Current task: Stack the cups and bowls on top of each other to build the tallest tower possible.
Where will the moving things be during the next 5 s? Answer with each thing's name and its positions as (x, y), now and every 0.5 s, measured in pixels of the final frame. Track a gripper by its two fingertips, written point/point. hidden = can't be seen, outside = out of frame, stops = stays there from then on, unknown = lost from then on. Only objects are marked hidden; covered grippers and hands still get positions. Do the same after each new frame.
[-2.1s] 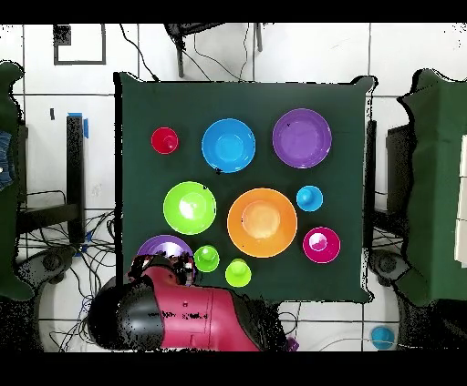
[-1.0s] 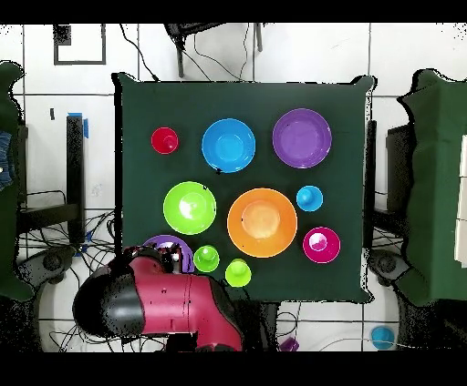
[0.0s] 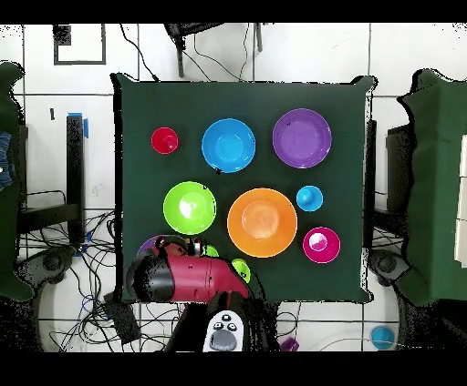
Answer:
green cup: (207, 258) (207, 258) hidden hidden hidden hidden hidden hidden (225, 259) stops
lime green cup: (238, 272) (238, 272) hidden hidden hidden hidden hidden hidden hidden (260, 287) (262, 287)
gripper: (183, 237)/(198, 238) (195, 245)/(209, 246) (210, 239)/(223, 241) (217, 246)/(230, 246) (218, 247)/(231, 247) (213, 247)/(227, 246) (210, 244)/(224, 243) (223, 238)/(237, 235) (240, 225)/(253, 222) (239, 213)/(253, 211) (231, 208)/(244, 206)

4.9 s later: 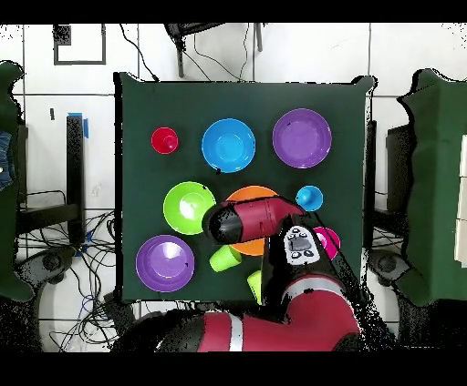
green bowl: (190, 208) (190, 208) (190, 208) (190, 208) (190, 208) (190, 208) (190, 208) (203, 223) (211, 228) stops
gripper: (233, 210)/(246, 208) (226, 202)/(240, 199) (214, 198)/(228, 195) (194, 202)/(208, 198) (192, 209)/(206, 205) (197, 217)/(211, 214) (206, 224)/(219, 220) (220, 224)/(232, 222) (229, 224)/(241, 222) stops

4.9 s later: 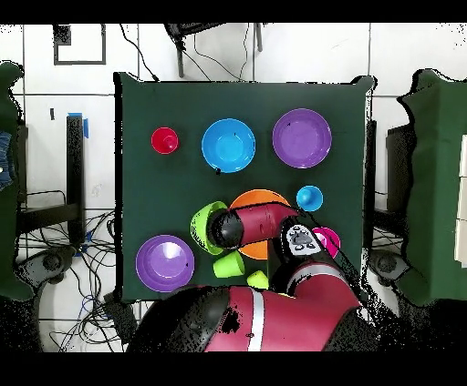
gripper: (229, 222)/(242, 220) (229, 222)/(242, 220) (229, 222)/(242, 220) (229, 222)/(242, 220) (229, 222)/(242, 220) (229, 222)/(242, 220) (229, 222)/(242, 220) (229, 222)/(242, 220) (229, 220)/(242, 218) (226, 216)/(239, 214) (228, 211)/(235, 211)

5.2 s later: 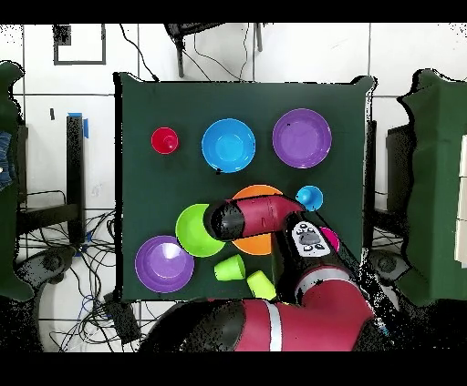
orange bowl: (260, 220) (260, 220) (258, 210) (226, 202) (197, 218) (202, 221) (220, 217) (230, 198) (233, 178) (226, 161) (222, 159)
gripper: (229, 211)/(235, 210) (229, 211)/(235, 210) (229, 204)/(229, 204) (195, 205)/(195, 205) (162, 225)/(162, 225) (164, 225)/(164, 225) (189, 214)/(189, 214) (205, 187)/(205, 187) (207, 163)/(207, 163) (197, 150)/(197, 150) (194, 150)/(194, 150)

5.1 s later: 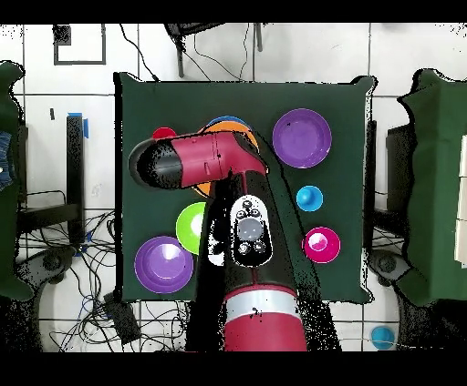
orange bowl: (222, 159) (227, 154) (231, 147) (227, 144) (227, 145) stops
gripper: (194, 150)/(194, 150) (201, 155)/(201, 155) (204, 151)/(205, 151) (198, 150)/(212, 152) (198, 153)/(212, 154) (194, 154)/(209, 156) (189, 145)/(206, 149) (184, 149)/(201, 152) (180, 169)/(195, 171) (176, 184)/(191, 186) (173, 181)/(187, 183)

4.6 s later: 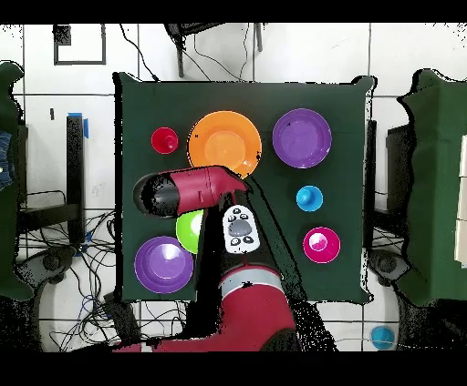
green bowl: (202, 228) (202, 228) (202, 228) (202, 228) (202, 228) (202, 228) (202, 228) (213, 236) (223, 240) stops
purple bowl: (163, 264) (163, 264) (163, 264) (163, 264) (163, 264) (163, 264) (163, 264) (163, 264) (158, 267) (151, 266) (145, 264)
gripper: (176, 185)/(190, 187) (173, 180)/(187, 182) (175, 173)/(188, 176) (175, 173)/(189, 175) (175, 174)/(189, 176) (173, 173)/(187, 175) (164, 196)/(177, 197) (169, 228)/(182, 230) (180, 240)/(193, 243) (179, 255)/(191, 258) (174, 262)/(186, 265)

